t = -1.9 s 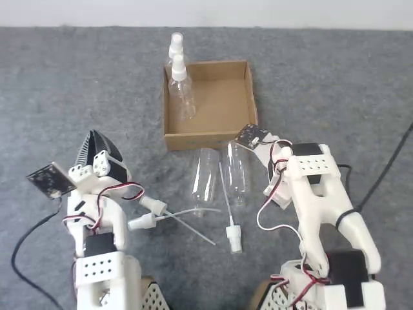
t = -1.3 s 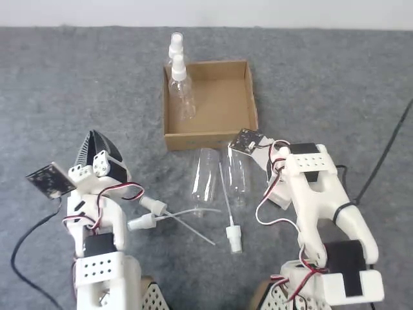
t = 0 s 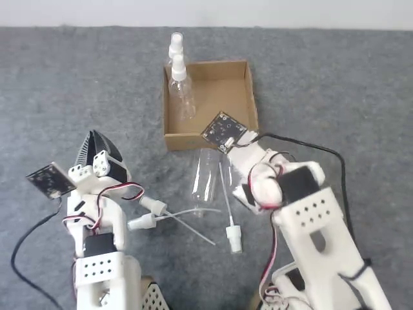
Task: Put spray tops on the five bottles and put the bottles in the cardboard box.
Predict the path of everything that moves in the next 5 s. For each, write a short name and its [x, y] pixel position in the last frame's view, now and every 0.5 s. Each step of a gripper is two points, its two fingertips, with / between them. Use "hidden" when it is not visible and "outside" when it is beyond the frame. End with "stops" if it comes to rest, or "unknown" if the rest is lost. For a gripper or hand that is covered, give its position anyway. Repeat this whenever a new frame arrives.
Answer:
clear plastic bottle: hidden [243, 167] [263, 163] [272, 158] stops
white spray top with straight tube: [170, 216] [170, 216] [170, 216] [170, 216] [170, 216] [170, 216] [170, 216] [170, 220] [166, 217] [163, 193] [155, 165]
white spray top with curved tube: [164, 218] [164, 218] [164, 218] [164, 218] [164, 218] [164, 218] [164, 218] [164, 217] [164, 217] [162, 223] [161, 237]
left gripper: [90, 131]/[94, 130] [90, 131]/[94, 130] [88, 135]/[92, 134] [107, 141]/[113, 141] [118, 156]/[127, 154] [125, 173]/[139, 169] [133, 190]/[150, 184] [144, 205]/[160, 198] [148, 200]/[160, 195] [144, 178]/[155, 173] [134, 153]/[143, 146]
right gripper: [237, 182]/[257, 170] [232, 172]/[253, 160] [252, 165]/[274, 156] [260, 160]/[283, 153] stops

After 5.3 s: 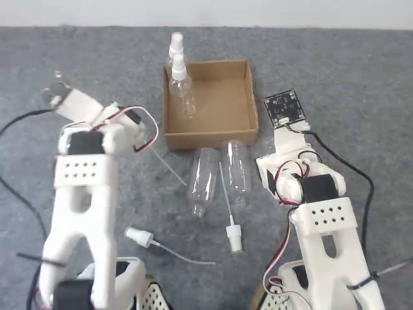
clear plastic bottle: [274, 158] [275, 161] [268, 170] [260, 176] [254, 180] stops
white spray top with straight tube: [150, 148] [145, 125] [130, 103] [145, 103] [160, 104] [173, 110] [185, 117] [188, 119] [205, 133] [223, 152] [231, 160]
left gripper: [128, 138]/[136, 130] [120, 112]/[127, 105] [106, 87]/[113, 78] [120, 84]/[126, 76] [136, 84]/[141, 77] [151, 88]/[157, 81] [165, 96]/[171, 90] [169, 98]/[175, 92] [186, 108]/[193, 103] [206, 126]/[213, 121] [216, 137]/[224, 133]
right gripper: [260, 160]/[284, 153] [259, 158]/[285, 152] [247, 165]/[274, 155] [238, 172]/[265, 158] [230, 177]/[257, 160] stops

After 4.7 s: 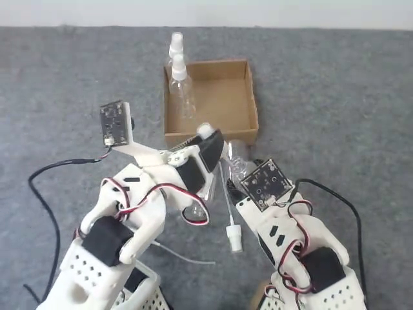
clear plastic bottle: [252, 181] [252, 181] [252, 181] [252, 181] [252, 181] [252, 181] [252, 181] [252, 181] [244, 181] [234, 180] [225, 182]
white spray top with straight tube: [227, 158] [233, 162] [237, 164] [238, 165] [239, 166] [240, 166] [239, 166] [239, 165] [230, 165] [220, 165] [211, 170]
left gripper: [212, 133]/[219, 129] [218, 140]/[227, 137] [223, 146]/[234, 145] [224, 152]/[242, 153] [226, 158]/[250, 161] [228, 164]/[255, 167] [225, 167]/[253, 172] [209, 153]/[243, 154] [180, 138]/[215, 135] [150, 123]/[183, 118] [151, 122]/[184, 117]
right gripper: [228, 179]/[254, 160] [228, 179]/[254, 160] [228, 180]/[254, 160] [228, 180]/[254, 160] [228, 180]/[254, 160] [228, 180]/[254, 160] [228, 180]/[254, 160] [228, 179]/[254, 160] [220, 178]/[246, 158] [210, 178]/[235, 156] [200, 182]/[225, 158]

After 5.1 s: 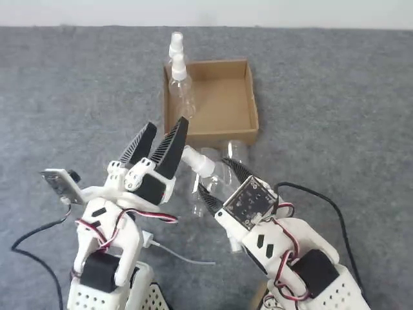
clear plastic bottle: [223, 183] [223, 182] [224, 183] [226, 184] [226, 185] [229, 183] [230, 183] [230, 183] [225, 188] [228, 190] [226, 191]
white spray top with straight tube: [210, 170] [209, 169] [210, 170] [212, 171] [213, 172] [216, 171] [217, 171] [217, 171] [213, 178] [219, 184] [217, 187]
left gripper: [151, 122]/[185, 117] [149, 122]/[183, 116] [155, 123]/[184, 119] [170, 126]/[191, 125] [178, 129]/[195, 129] [159, 127]/[176, 125] [124, 118]/[141, 113] [155, 138]/[168, 134] [178, 144]/[193, 145] [192, 151]/[207, 152] [192, 156]/[207, 158]

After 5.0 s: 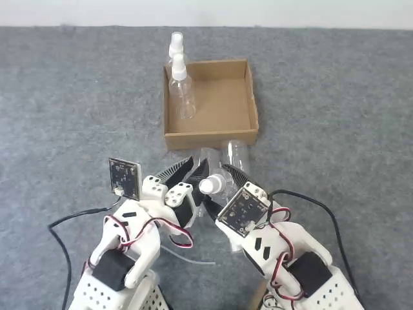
clear plastic bottle: [226, 191] [226, 191] [225, 192] [217, 177] [202, 149] [181, 123] [180, 108] [184, 110] stops
white spray top with straight tube: [217, 187] [217, 188] [217, 188] [209, 172] [193, 143] [172, 116] [172, 97] [177, 98] stops
left gripper: [192, 156]/[207, 158] [158, 148]/[172, 145] [124, 141]/[136, 133] [98, 136]/[109, 127] [77, 134]/[88, 123] [73, 133]/[84, 123] stops
right gripper: [200, 191]/[222, 165] [200, 191]/[221, 165] [199, 191]/[220, 165] [191, 177]/[213, 150] [176, 149]/[200, 122] [159, 124]/[184, 102] [159, 103]/[185, 88] [164, 102]/[190, 90] [164, 107]/[192, 94] [164, 107]/[192, 95] [166, 108]/[194, 98]

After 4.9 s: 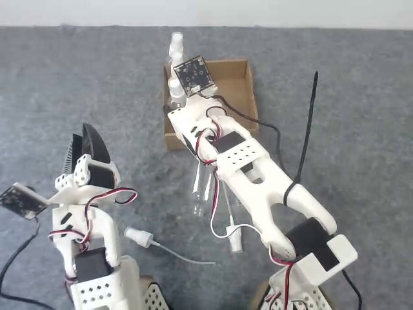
clear plastic bottle: [184, 112] [186, 118] [187, 118] [185, 119] [184, 119] [187, 118] stops
white spray top with straight tube: [179, 98] [181, 103] [183, 103] [181, 105] [179, 105] [185, 103] stops
right gripper: [165, 107]/[194, 96] [169, 113]/[196, 103] [169, 114]/[201, 102] [168, 117]/[200, 105] [168, 118]/[200, 107] [170, 117]/[202, 105] [178, 126]/[209, 114] [186, 135]/[217, 123] [196, 146]/[225, 134] [207, 169]/[235, 155] [213, 184]/[240, 170]

